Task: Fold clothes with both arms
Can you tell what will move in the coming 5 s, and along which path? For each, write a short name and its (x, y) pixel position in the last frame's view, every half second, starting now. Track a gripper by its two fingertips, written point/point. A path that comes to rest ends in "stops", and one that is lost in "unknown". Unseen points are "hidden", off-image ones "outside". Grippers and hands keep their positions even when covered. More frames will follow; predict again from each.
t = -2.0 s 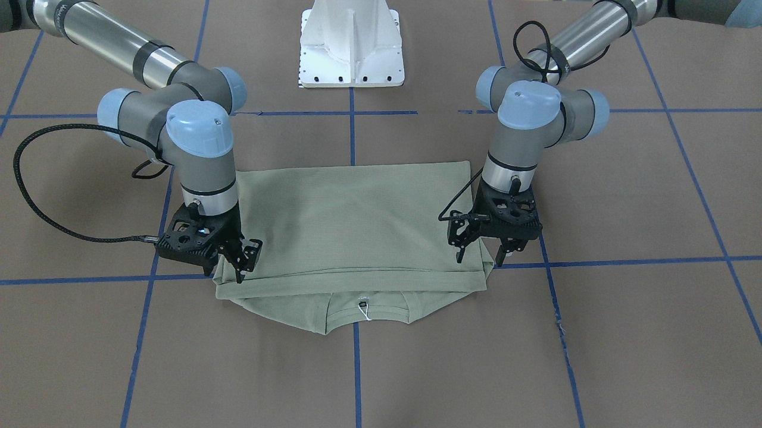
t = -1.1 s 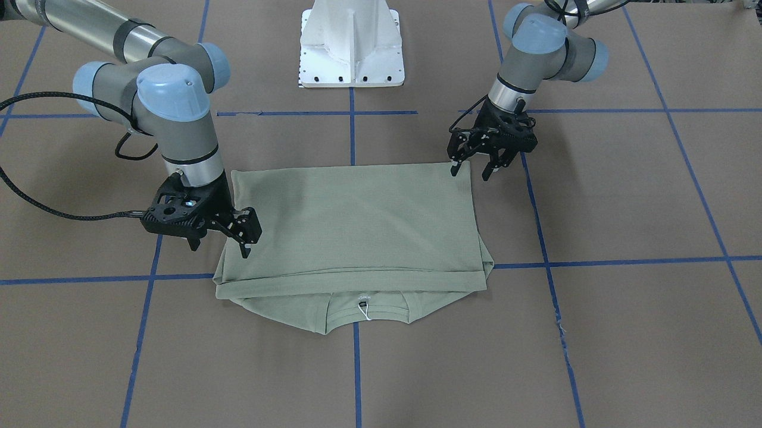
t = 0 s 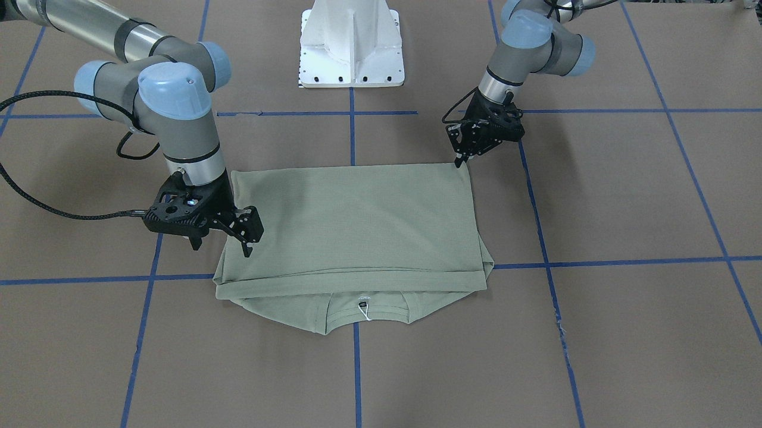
sage green T-shirt: (355, 240) (364, 247) (403, 274) (438, 298) (447, 302) (456, 307) (462, 310) (462, 310) (462, 310) (414, 282) (387, 257)
robot's left gripper: (459, 167)/(458, 167) (495, 195)/(493, 195) (562, 290)/(561, 290) (602, 381)/(600, 381) (604, 363)/(569, 357) (590, 323)/(541, 310) (578, 317)/(530, 304) (577, 316)/(529, 303) stops
robot's right gripper: (248, 254)/(201, 248) (250, 253)/(204, 247) (255, 250)/(209, 245) (262, 246)/(216, 241) (304, 243)/(260, 235) (365, 260)/(330, 248) (366, 254)/(338, 244) (361, 250)/(342, 243) (351, 242)/(350, 242) (315, 192)/(314, 191) (297, 141)/(296, 141)

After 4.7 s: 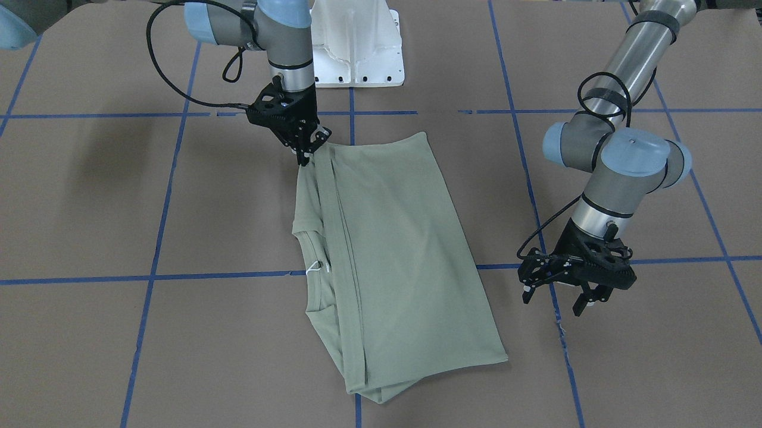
sage green T-shirt: (392, 263) (383, 252) (374, 241) (371, 238) stops
robot's left gripper: (573, 314)/(526, 302) (572, 313)/(525, 301) (569, 312)/(522, 299) (557, 307)/(512, 294) (556, 306)/(511, 293) (555, 306)/(510, 293) (553, 305)/(508, 292) (550, 303)/(506, 291) (548, 301)/(504, 289) (547, 298)/(504, 286) (542, 296)/(500, 283)
robot's right gripper: (303, 160)/(302, 160) (298, 136)/(293, 135) (315, 136)/(285, 133) (324, 137)/(288, 139) (325, 137)/(302, 140) (319, 138)/(307, 140) (308, 141)/(307, 141) (285, 141)/(285, 141) (282, 135)/(274, 134) (302, 146)/(265, 144) (321, 198)/(279, 193)

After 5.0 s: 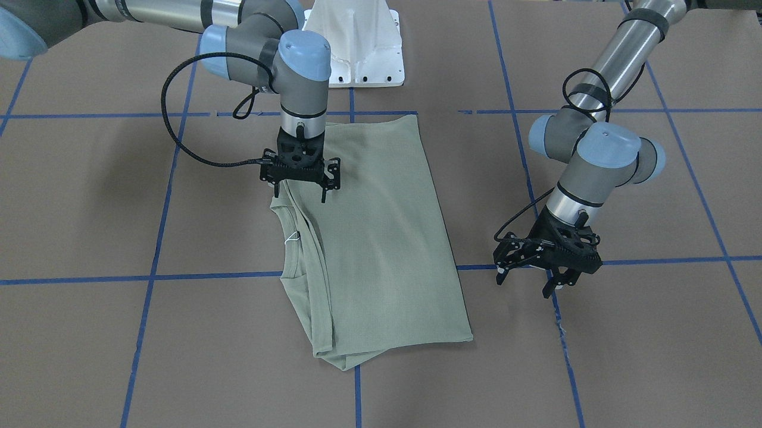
robot's left gripper: (542, 296)/(500, 283) (540, 294)/(497, 282) (540, 294)/(497, 282) (534, 290)/(492, 276) (490, 226)/(451, 213) (442, 138)/(409, 130) (427, 123)/(403, 122) (423, 123)/(402, 123) (420, 121)/(399, 121) (417, 121)/(399, 121) (414, 121)/(398, 121)
robot's right gripper: (321, 199)/(279, 194) (317, 223)/(275, 218) (285, 247)/(242, 242) (243, 267)/(195, 263) (263, 223)/(216, 223) (279, 155)/(240, 155) (296, 120)/(263, 120) (301, 116)/(268, 117) stops

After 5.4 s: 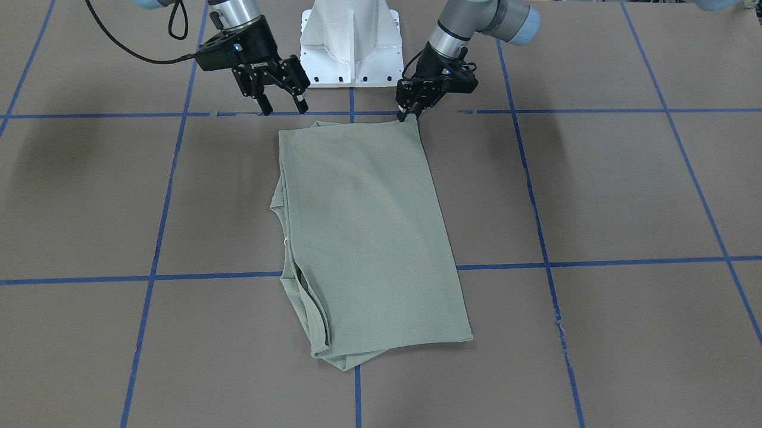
sage green T-shirt: (368, 237) (368, 237) (368, 237) (368, 237) (368, 237) (368, 237) (365, 222) (361, 205) (360, 195) (359, 186) (359, 183)
robot's left gripper: (411, 121)/(401, 121) (405, 120)/(404, 120) (404, 119)/(403, 119) (404, 119)/(403, 119) (404, 119)/(403, 119) (403, 119)/(402, 119) (403, 119)/(402, 119) (405, 84)/(404, 83) (413, 18)/(412, 18) (405, 80)/(403, 79) (419, 149)/(417, 149)
robot's right gripper: (305, 113)/(272, 115) (306, 118)/(281, 115) (318, 134)/(293, 127) (317, 142)/(291, 134) (317, 145)/(291, 137) (318, 147)/(296, 140) (309, 147)/(308, 147) (308, 112)/(306, 111) (297, 58)/(295, 58) (308, 102)/(306, 102) (309, 154)/(307, 154)

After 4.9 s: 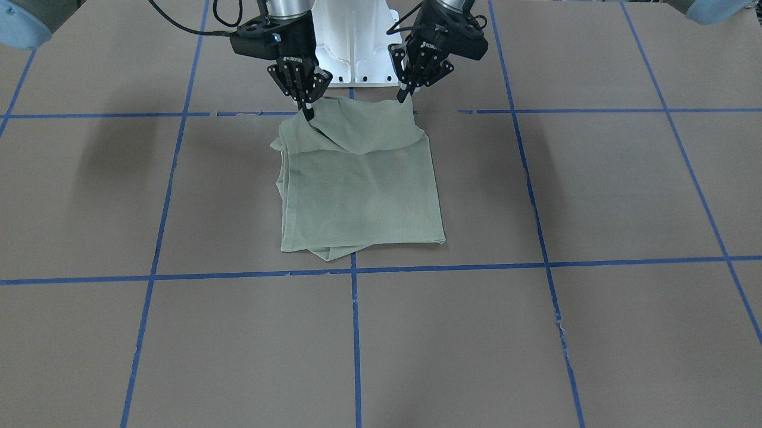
sage green T-shirt: (358, 180) (360, 191) (361, 196) stops
robot's left gripper: (412, 134)/(411, 134) (427, 185)/(426, 185) (427, 203)/(426, 203) (428, 206)/(426, 206) (441, 207)/(414, 203) (451, 204)/(410, 195) (451, 203)/(410, 195) (451, 203)/(410, 195) (451, 203)/(410, 194) (450, 203)/(409, 196) (441, 217)/(403, 214)
robot's right gripper: (309, 143)/(307, 142) (313, 177)/(311, 177) (315, 196)/(313, 195) (315, 218)/(312, 217) (323, 220)/(301, 213) (350, 192)/(309, 184) (348, 190)/(308, 183) (323, 239)/(282, 229) (283, 289)/(238, 279) (321, 270)/(276, 261) (325, 264)/(280, 255)

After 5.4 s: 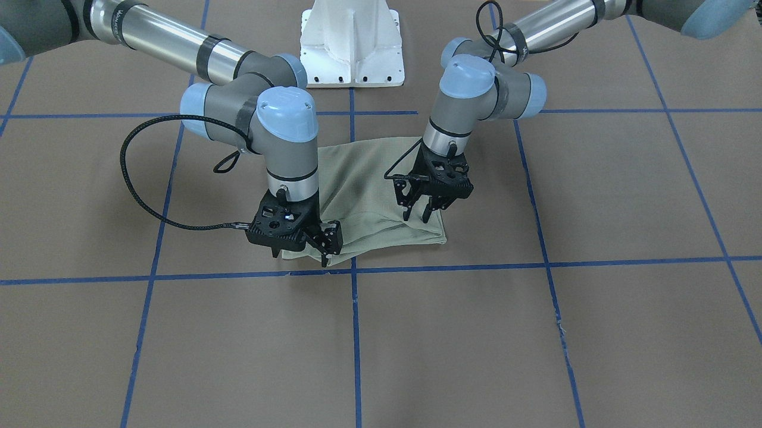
robot's left gripper: (427, 220)/(403, 218) (412, 214)/(398, 212) (413, 219)/(412, 219) (431, 235)/(430, 235) (448, 229)/(424, 225) (562, 211)/(514, 196) (735, 185)/(681, 165) outside/(739, 137) outside/(761, 128) outside outside
robot's right gripper: (324, 264)/(279, 255) (322, 264)/(278, 255) (322, 264)/(278, 256) (321, 264)/(277, 256) (313, 265)/(268, 258) (191, 270)/(138, 272) outside outside outside outside outside

